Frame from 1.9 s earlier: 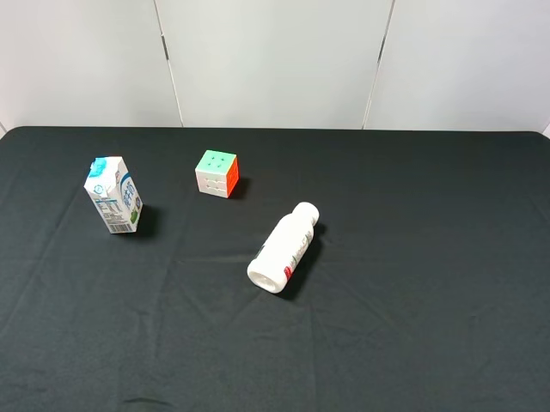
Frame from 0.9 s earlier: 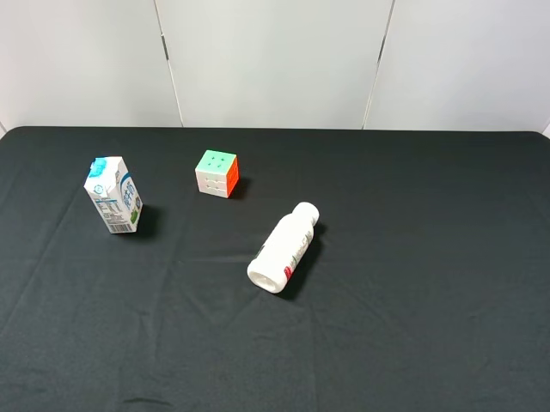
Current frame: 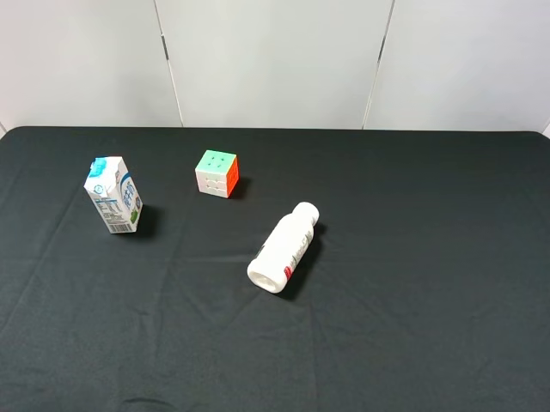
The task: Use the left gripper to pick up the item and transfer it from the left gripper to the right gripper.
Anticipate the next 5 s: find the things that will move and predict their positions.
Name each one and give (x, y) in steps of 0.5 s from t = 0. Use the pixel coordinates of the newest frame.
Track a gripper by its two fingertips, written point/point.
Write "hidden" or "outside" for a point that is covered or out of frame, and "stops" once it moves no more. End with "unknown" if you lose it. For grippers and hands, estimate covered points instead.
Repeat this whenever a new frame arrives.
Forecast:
white and blue milk carton: (114, 195) (114, 195) (114, 195) (114, 195) (114, 195) (114, 195) (119, 195) (125, 194) (118, 179) (117, 164) (141, 139)
left gripper: outside outside (5, 158)/(54, 156) (27, 159)/(105, 157) (64, 182)/(135, 177) (86, 194)/(145, 188) (97, 193)/(139, 188) (104, 191)/(139, 186) (96, 174)/(134, 171) (93, 158)/(132, 154) (116, 135)/(155, 125)

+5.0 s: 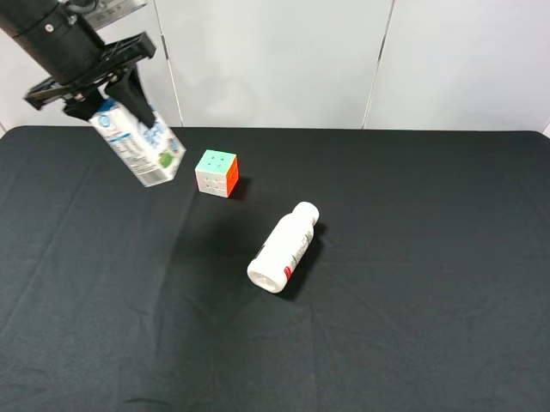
white and blue milk carton: (137, 140) (175, 134) (213, 128) (272, 146) (290, 152) (292, 153) (294, 150) (305, 132) (319, 116) (330, 110) (333, 108)
left gripper: (113, 136)/(152, 125) (150, 128)/(188, 117) (188, 121)/(223, 110) (243, 138)/(283, 130) (259, 144)/(302, 137) (261, 145)/(304, 138) (263, 142)/(305, 136) (275, 126)/(315, 118) (289, 111)/(329, 96) (299, 103)/(339, 79) (302, 102)/(341, 76)
right gripper: outside outside outside outside outside (523, 191)/(548, 103) (432, 203)/(473, 110) (332, 171)/(387, 87) (296, 154)/(354, 76) (292, 160)/(349, 84) (300, 154)/(341, 97)

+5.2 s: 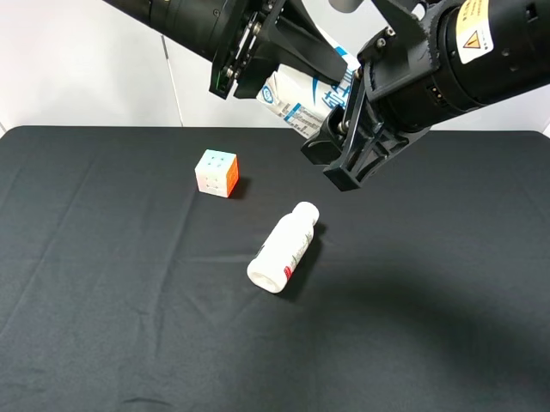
white and blue milk carton: (333, 107) (333, 107) (335, 111) (336, 113) (336, 113) (334, 111) (333, 110) (332, 109) (332, 112) (334, 118) (336, 125)
left gripper: (302, 103)/(341, 76) (301, 103)/(343, 75) (290, 112)/(356, 63) (262, 109)/(324, 42) (186, 72)/(223, 12) (119, 36)/(150, 0) outside outside outside outside outside
right gripper: (303, 150)/(339, 101) (303, 150)/(339, 101) (305, 155)/(340, 106) (305, 158)/(341, 108) (304, 156)/(340, 107) (303, 155)/(339, 105) (301, 154)/(337, 104) (300, 154)/(336, 104) (299, 156)/(336, 107) (303, 163)/(339, 114) (306, 170)/(341, 121)

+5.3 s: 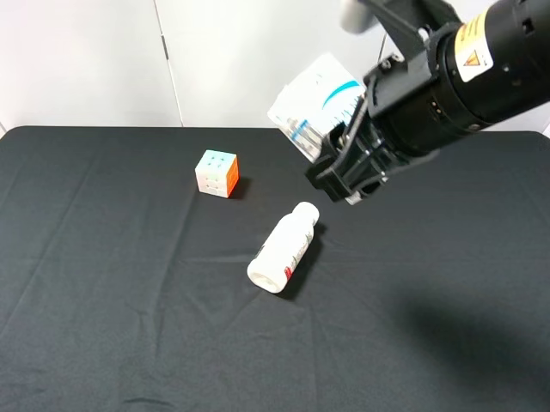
white and blue milk carton: (337, 129) (381, 151) (425, 173) (416, 204) (402, 217) (400, 227) stops
right gripper: (308, 174)/(343, 126) (354, 191)/(391, 153) (400, 207)/(440, 180) (396, 234)/(432, 211) (385, 246)/(423, 222) (376, 246)/(431, 217) (377, 244)/(437, 214) (423, 216)/(477, 191) (462, 193)/(510, 173) outside outside

